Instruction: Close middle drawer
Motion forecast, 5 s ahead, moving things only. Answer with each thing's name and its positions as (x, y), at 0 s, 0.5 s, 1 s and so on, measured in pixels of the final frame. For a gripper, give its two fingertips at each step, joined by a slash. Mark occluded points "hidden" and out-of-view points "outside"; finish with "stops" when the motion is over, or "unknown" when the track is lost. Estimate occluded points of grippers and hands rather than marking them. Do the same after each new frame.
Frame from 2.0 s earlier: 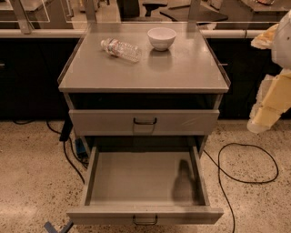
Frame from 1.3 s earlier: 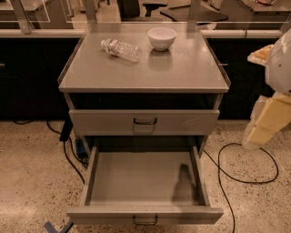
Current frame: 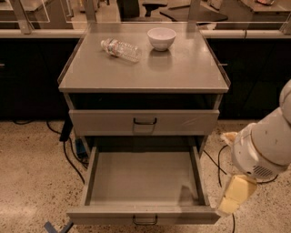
white gripper with yellow fingers: (221, 137)/(221, 213) (216, 151)/(212, 228) (208, 169)/(206, 231) (204, 172)/(201, 231) (191, 182)/(192, 231) (182, 197)/(185, 231) (177, 207)/(182, 231) (175, 211)/(181, 231) (173, 219)/(179, 231) (172, 229)/(176, 231) (174, 231)/(176, 231)

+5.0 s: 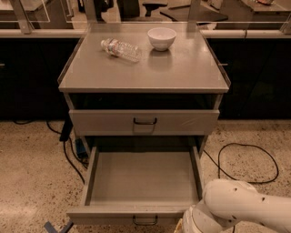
grey drawer with black handle: (145, 185) (145, 185) (145, 185) (145, 185) (145, 185) (145, 185) (145, 180) (145, 180) (145, 177) (145, 170) (145, 170)
white gripper with yellow fingers: (174, 231)/(176, 231) (171, 231)/(173, 231) (165, 231)/(167, 231) (159, 231)/(160, 231) (158, 230)/(160, 231) (160, 225)/(162, 228) (166, 213)/(168, 217) (167, 212)/(169, 215) (167, 208)/(169, 212) (166, 202)/(168, 205) (164, 202)/(166, 205)

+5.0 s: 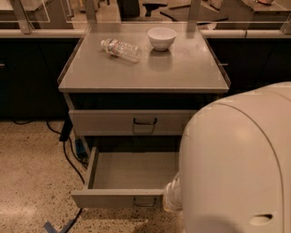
grey drawer with black handle: (145, 170) (145, 167) (145, 165) (145, 161) (145, 154) (145, 153) (145, 151) (144, 149) (145, 146) stops
white gripper with yellow fingers: (164, 202)/(166, 205) (163, 200)/(164, 204) (161, 199)/(163, 203) (159, 197)/(160, 201) (156, 194)/(156, 198) (157, 187)/(158, 191) (157, 182)/(158, 185) (153, 178)/(153, 182) (148, 174)/(149, 178) (149, 174)/(150, 178) (151, 174)/(152, 177)

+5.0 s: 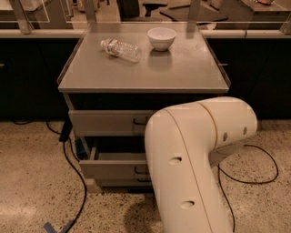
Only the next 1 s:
white gripper with yellow fingers: (151, 174)/(152, 177) (149, 175)/(150, 179) (146, 177)/(147, 181)

